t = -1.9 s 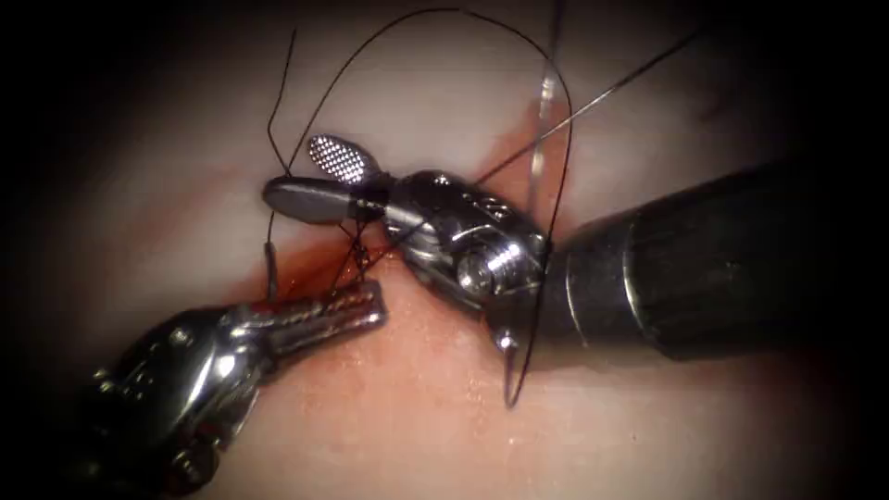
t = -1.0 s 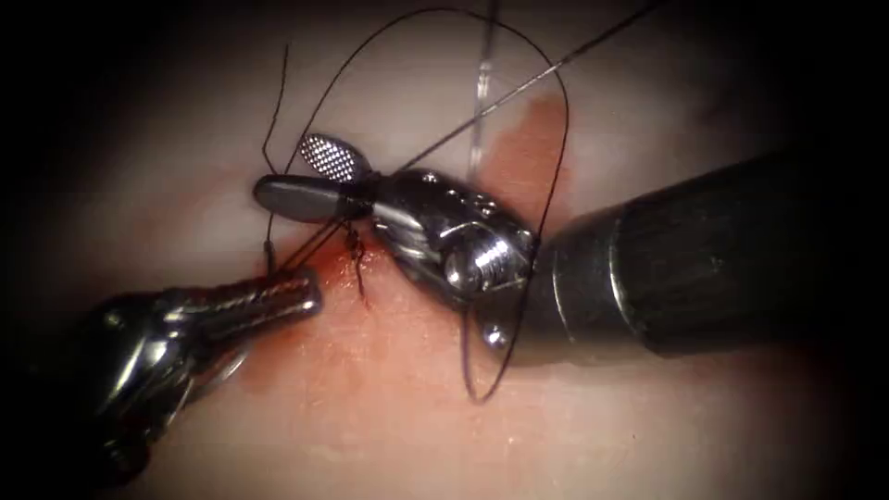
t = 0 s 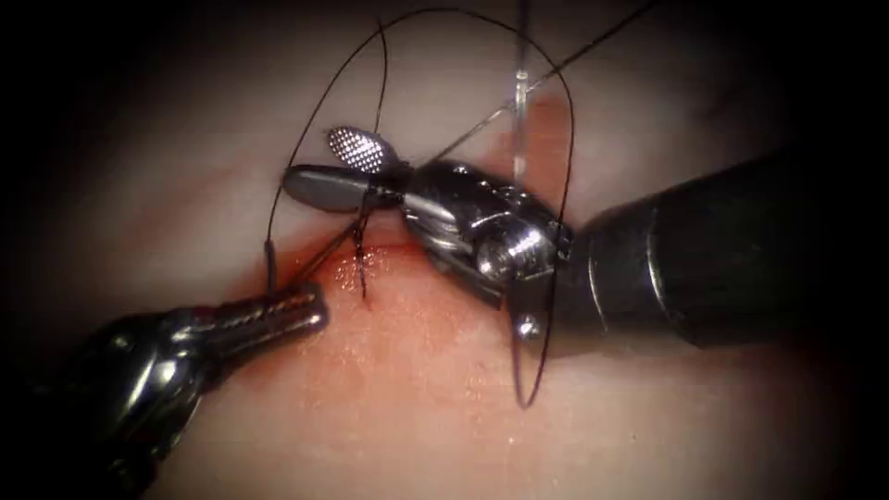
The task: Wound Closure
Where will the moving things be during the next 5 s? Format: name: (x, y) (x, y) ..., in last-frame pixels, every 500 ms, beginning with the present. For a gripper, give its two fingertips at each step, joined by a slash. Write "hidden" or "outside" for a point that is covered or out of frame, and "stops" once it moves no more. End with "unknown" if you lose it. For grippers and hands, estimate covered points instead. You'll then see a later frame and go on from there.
long black suture thread: (465, 153) (494, 155) (495, 156) (476, 153) (470, 150) (463, 142) (451, 126) (448, 126) (435, 121) stops
short black suture tail: (382, 108) (381, 111) (371, 109) (356, 116) (331, 128) (348, 157) (329, 228) (338, 319) (354, 353) (350, 361) (332, 375)
left gripper: (318, 292)/(325, 318) (335, 257)/(341, 282) (345, 256)/(350, 282) (347, 263)/(354, 288) (316, 227)/(322, 252) (280, 123)/(286, 146) (361, 30)/(367, 49) (407, 7)/(413, 24) outside outside outside
right gripper: (331, 133)/(285, 179) (366, 131)/(319, 176) (368, 135)/(315, 174) (352, 135)/(294, 178) (340, 158)/(330, 173) (370, 201)/(361, 216) (355, 276)/(346, 292) (342, 347)/(333, 364) (343, 374)/(334, 392) (330, 380)/(321, 399) (312, 390)/(305, 410)

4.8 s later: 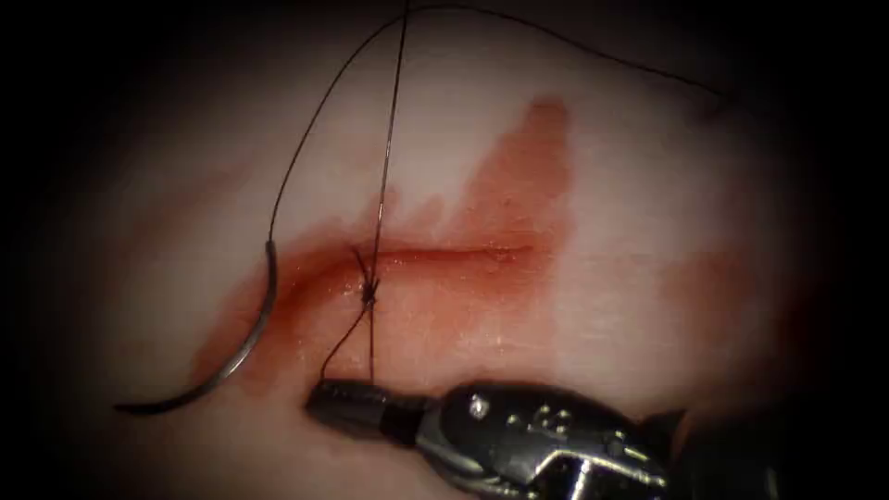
short black suture tail: (342, 365) (313, 395) (289, 414) (281, 406) (287, 406) (327, 415) (338, 417) (344, 417) (351, 417) stops
right gripper: (315, 385)/(307, 404) (307, 402)/(301, 422) (295, 411)/(293, 432) (280, 403)/(277, 423) (288, 407)/(283, 432) (313, 381)/(303, 481) (325, 319)/(305, 421) (334, 251)/(305, 344) (344, 184)/(304, 268) (299, 167)/(257, 249) (278, 190)/(249, 254)

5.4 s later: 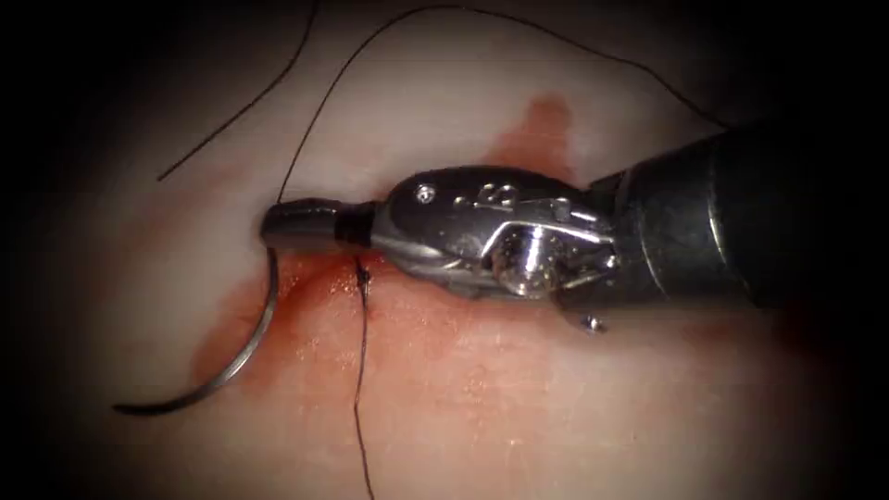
long black suture thread: (438, 81) (444, 86) (431, 106) (462, 111) (494, 116) (500, 117) (500, 117) (500, 118) (498, 118) (494, 112) (491, 133)
short black suture tail: (358, 417) (358, 417) (358, 417) (358, 417) (358, 417) (358, 417) (358, 417) (358, 417) (346, 424) (335, 408) (338, 389)
left gripper: outside outside (407, 14)/(407, 25) (329, 54)/(287, 178) (250, 95)/(167, 331) (279, 190)/(202, 398) (335, 299)/(276, 444) (390, 409)/(349, 491) (397, 449)/(384, 478) (370, 405)/(363, 427) (368, 374)/(363, 398)
right gripper: (268, 211)/(261, 231) (360, 226)/(333, 321) (468, 260)/(444, 361) (459, 269)/(436, 370) (450, 279)/(427, 379) (444, 279)/(421, 381) (439, 278)/(415, 381) (433, 277)/(410, 381) (429, 279)/(405, 383) (423, 276)/(408, 378) (370, 263)/(359, 364)

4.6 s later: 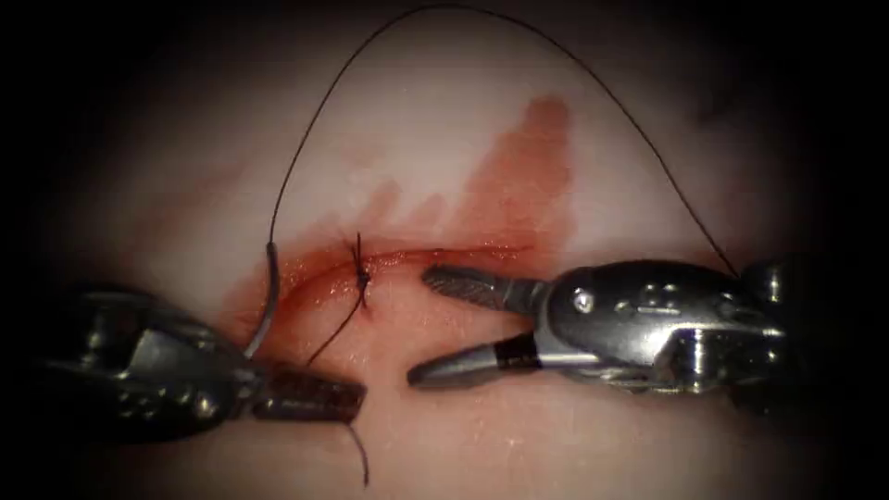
long black suture thread: (493, 111) (491, 139) (489, 167) (444, 174) (424, 174) (528, 150) (497, 90) stops
short black suture tail: (333, 403) (339, 385) (344, 368) (353, 375) (357, 378) (213, 311) (122, 181) (139, 167) hidden hidden hidden
left gripper: (364, 393)/(357, 415) (370, 369)/(364, 393) (375, 344)/(371, 371) (385, 349)/(381, 378) (386, 357)/(381, 382) (254, 287)/(250, 319) (163, 164)/(160, 186) (185, 190)/(182, 207) outside outside outside
right gripper: (422, 275)/(408, 376) (357, 260)/(347, 360) (292, 244)/(285, 344) (272, 236)/(264, 339) (231, 296)/(233, 315) (300, 237)/(289, 350) (460, 218)/(446, 347) (457, 231)/(443, 361) (457, 233)/(443, 364) (440, 247)/(426, 375) (447, 246)/(432, 376)

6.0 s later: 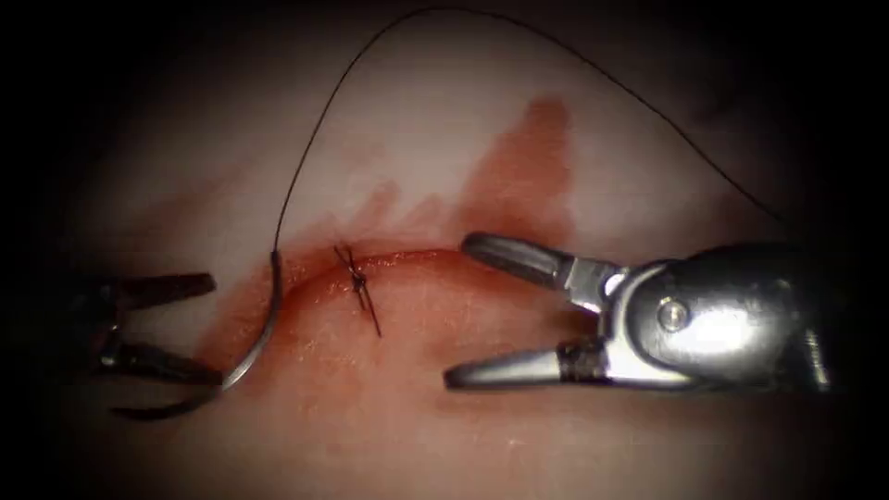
curved suture needle: (229, 365) (242, 339) (254, 314) (315, 281) (388, 247) (447, 239) (466, 268) (415, 303) (409, 304) (403, 274) (417, 218)
long black suture thread: (500, 96) (426, 92) (351, 88) (386, 72) (447, 53) (525, 59) (639, 101) hidden hidden (284, 393) (280, 377)
left gripper: (214, 282)/(221, 378) (216, 315)/(221, 379) (219, 348)/(221, 380) (273, 323)/(275, 352) (340, 284)/(344, 317) (381, 239)/(386, 311) (364, 154)/(384, 361) (388, 239)/(394, 368) (407, 313)/(408, 343) (401, 275)/(403, 303) (420, 249)/(426, 277)
right gripper: (461, 243)/(444, 378) (468, 238)/(445, 368) (475, 233)/(446, 359) (454, 219)/(431, 310) (425, 202)/(412, 252) (446, 198)/(438, 232) (487, 215)/(484, 251) (431, 246)/(435, 286) (422, 238)/(423, 302) (429, 148)/(420, 299) (433, 82)/(386, 222)

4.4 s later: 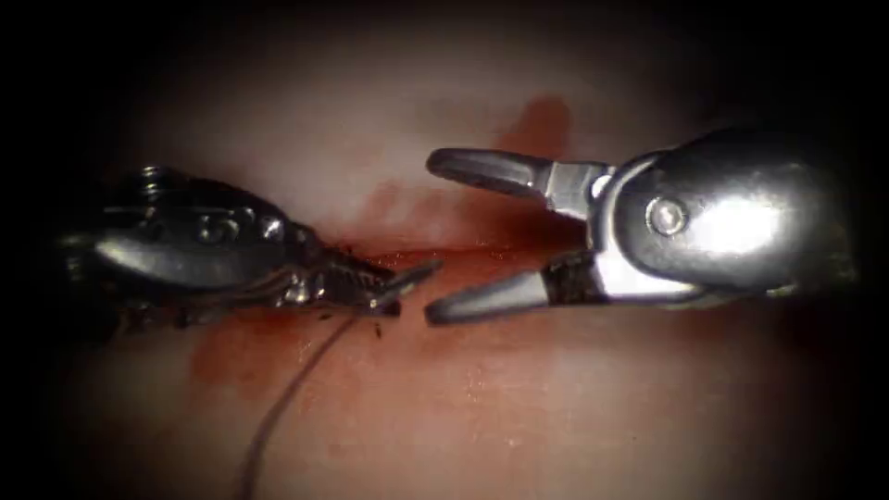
curved suture needle: (400, 285) (414, 229) (424, 183) (417, 181) (504, 195) (524, 164) (467, 156) (432, 160) (425, 174) (422, 176) (418, 174)
long black suture thread: (285, 396) (281, 380) (276, 368) (245, 363) (419, 355) (577, 198) (528, 163) (477, 168) (499, 151) (510, 122) (514, 97)
left gripper: (397, 281)/(399, 308) (417, 254)/(421, 282) (432, 233)/(439, 261) (431, 230)/(438, 258) (426, 171)/(487, 313) (442, 211)/(501, 372) (451, 278)/(489, 403) (451, 318)/(477, 416) (444, 326)/(468, 415) (443, 331)/(465, 414) (443, 336)/(463, 414)
right gripper: (428, 161)/(426, 314) (432, 96)/(392, 238) (433, 51)/(368, 172) (403, 97)/(372, 156) (479, 106)/(465, 150) (498, 75)/(490, 116) (437, 76)/(431, 114) (399, 88)/(395, 123) (389, 107)/(387, 142) (384, 110)/(383, 144) (381, 108)/(379, 143)

